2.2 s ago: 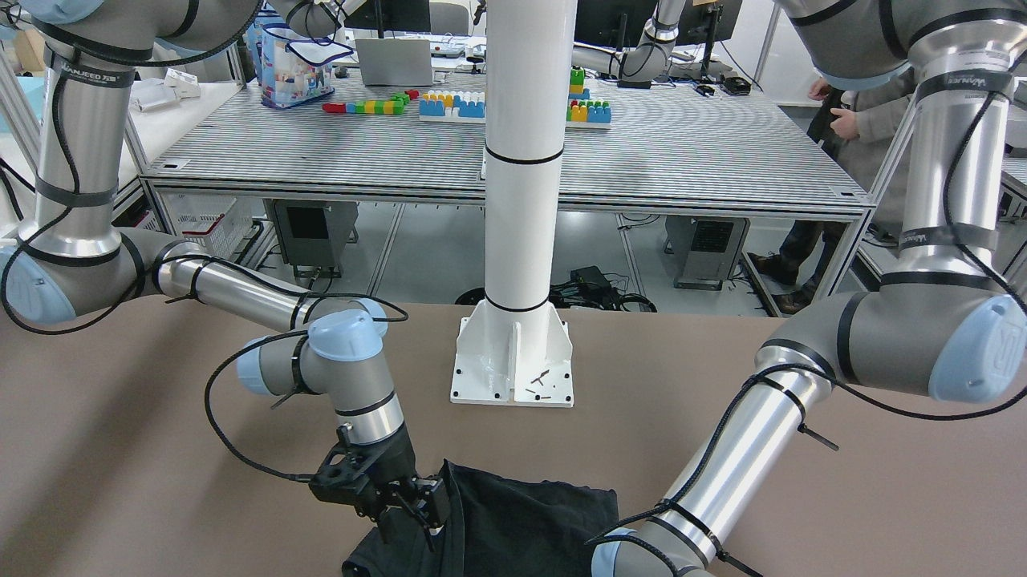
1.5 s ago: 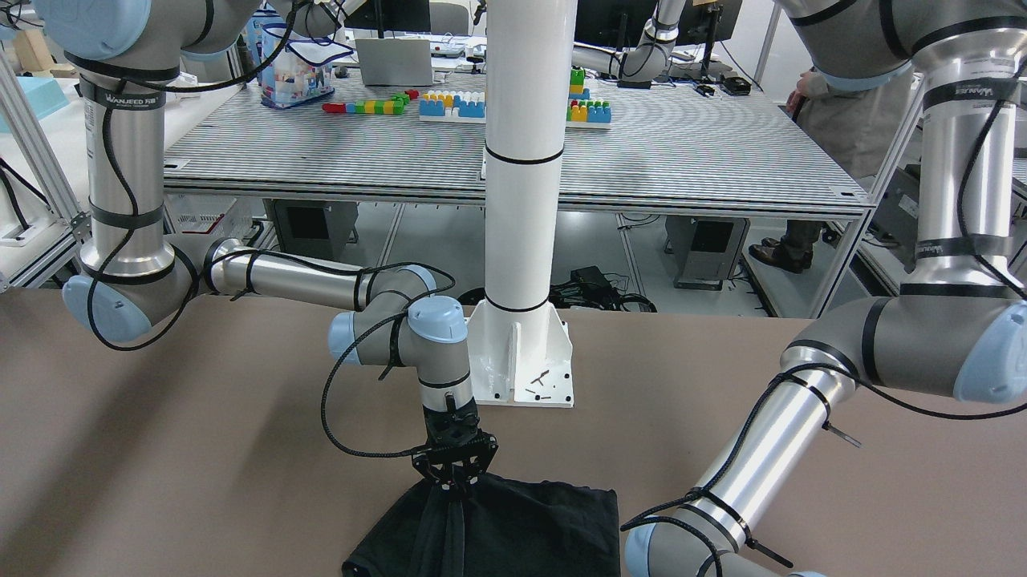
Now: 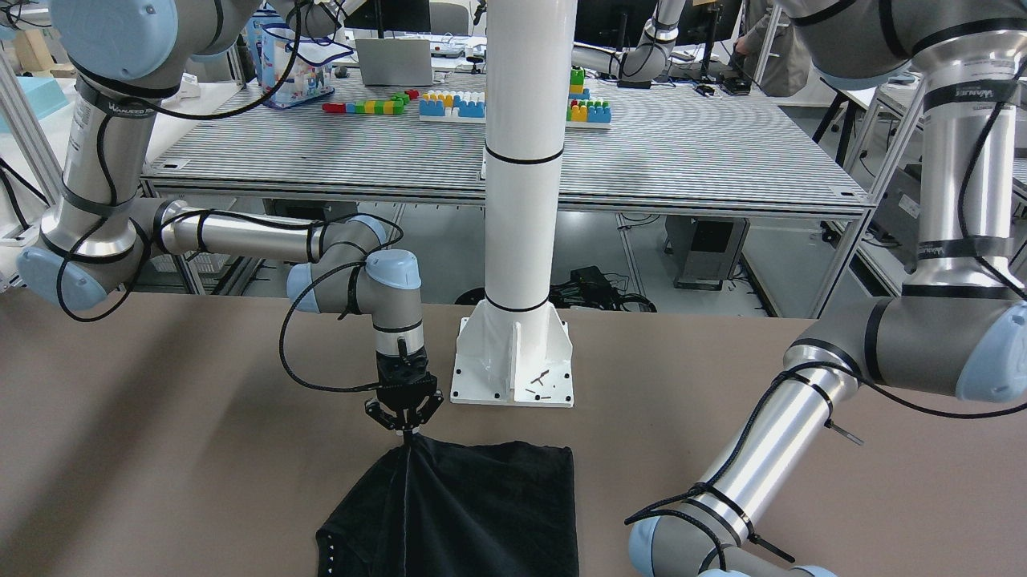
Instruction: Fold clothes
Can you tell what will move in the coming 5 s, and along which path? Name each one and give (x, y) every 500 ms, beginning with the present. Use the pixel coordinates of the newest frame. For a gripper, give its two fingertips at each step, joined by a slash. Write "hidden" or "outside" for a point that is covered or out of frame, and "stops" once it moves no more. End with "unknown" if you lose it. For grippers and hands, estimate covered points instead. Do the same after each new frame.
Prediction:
black garment: (459, 513) (458, 513) (457, 513) (457, 513) (457, 513) (457, 513) (449, 512) (435, 510) stops
left gripper: (403, 433)/(411, 433) (372, 464)/(418, 460) (352, 492)/(423, 486) (353, 517)/(424, 510) (353, 532)/(426, 524) (354, 537)/(426, 527) (343, 540)/(417, 530) (321, 543)/(398, 532) (299, 553)/(374, 537) (278, 563)/(350, 542) (289, 566)/(364, 552)

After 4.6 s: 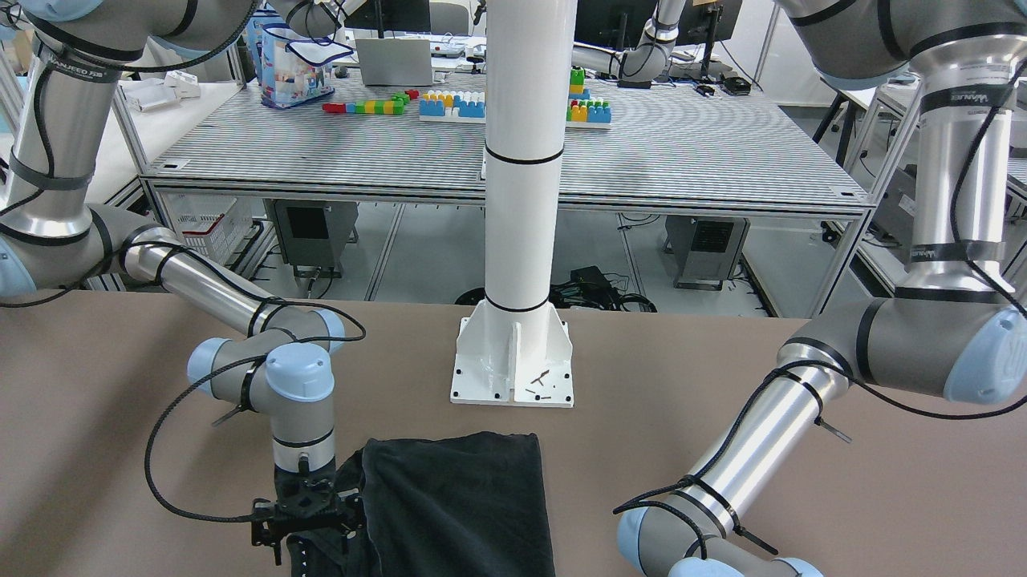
black garment: (433, 510) (433, 510) (433, 510) (430, 509) (420, 509) (411, 508) stops
left gripper: (278, 563)/(350, 542) (292, 567)/(368, 555) (307, 572)/(387, 568) (316, 575)/(398, 575) outside outside outside outside outside outside outside

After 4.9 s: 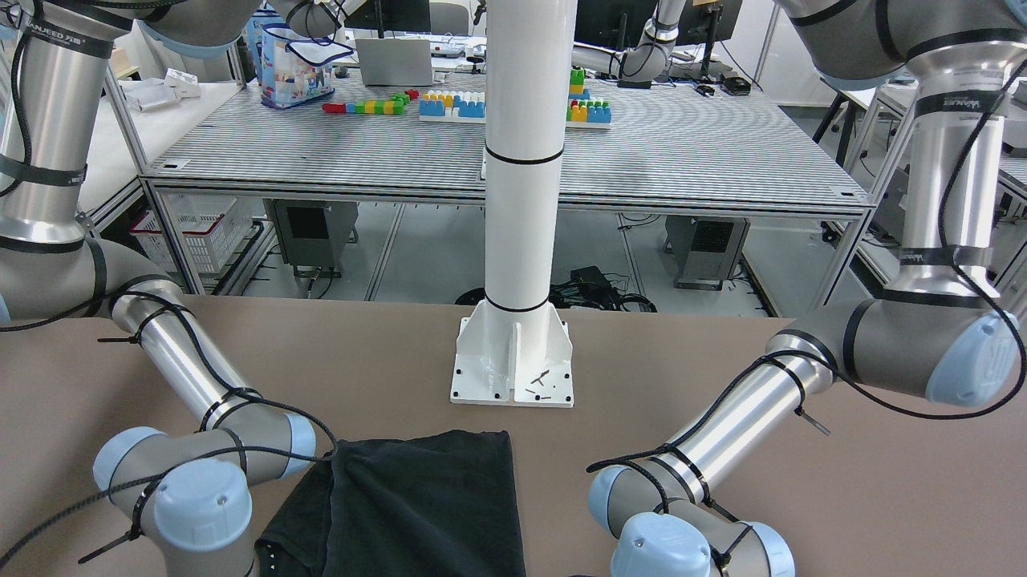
left gripper: outside outside outside (344, 450)/(355, 447) (356, 447)/(368, 444) (369, 445)/(380, 442) (381, 442)/(392, 439) (385, 438)/(396, 435) stops
right gripper: outside outside outside outside outside outside outside outside (541, 442)/(575, 438) (540, 441)/(563, 440) (538, 439)/(553, 440)

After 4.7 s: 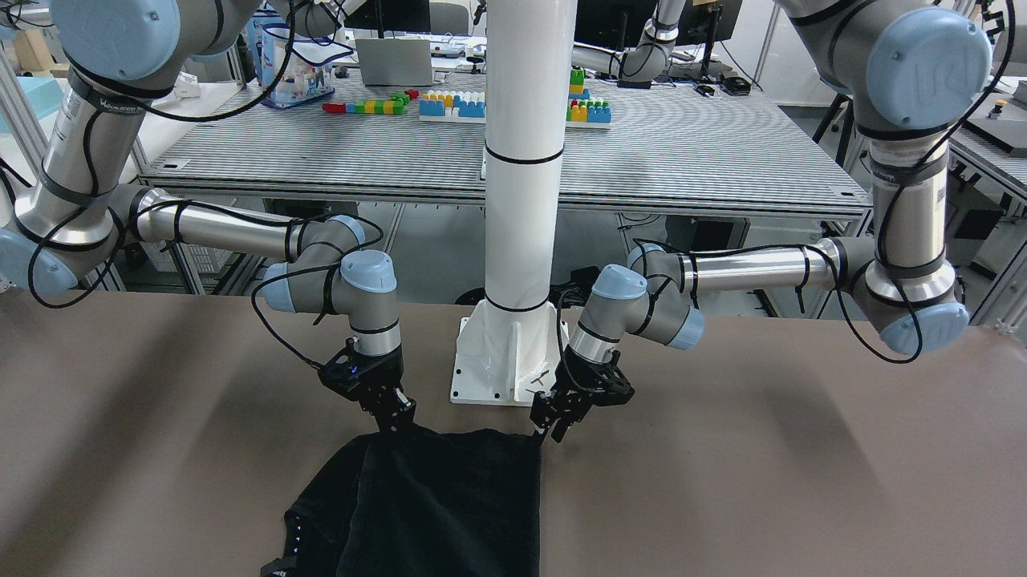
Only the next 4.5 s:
left gripper: (390, 434)/(401, 431) (389, 434)/(401, 431) (389, 434)/(400, 431) (387, 428)/(398, 424) (383, 415)/(395, 410) outside outside outside outside outside
right gripper: (539, 441)/(557, 441) (537, 438)/(550, 439) (534, 436)/(543, 437) (533, 430)/(539, 432) (533, 422)/(539, 425) outside outside outside outside outside

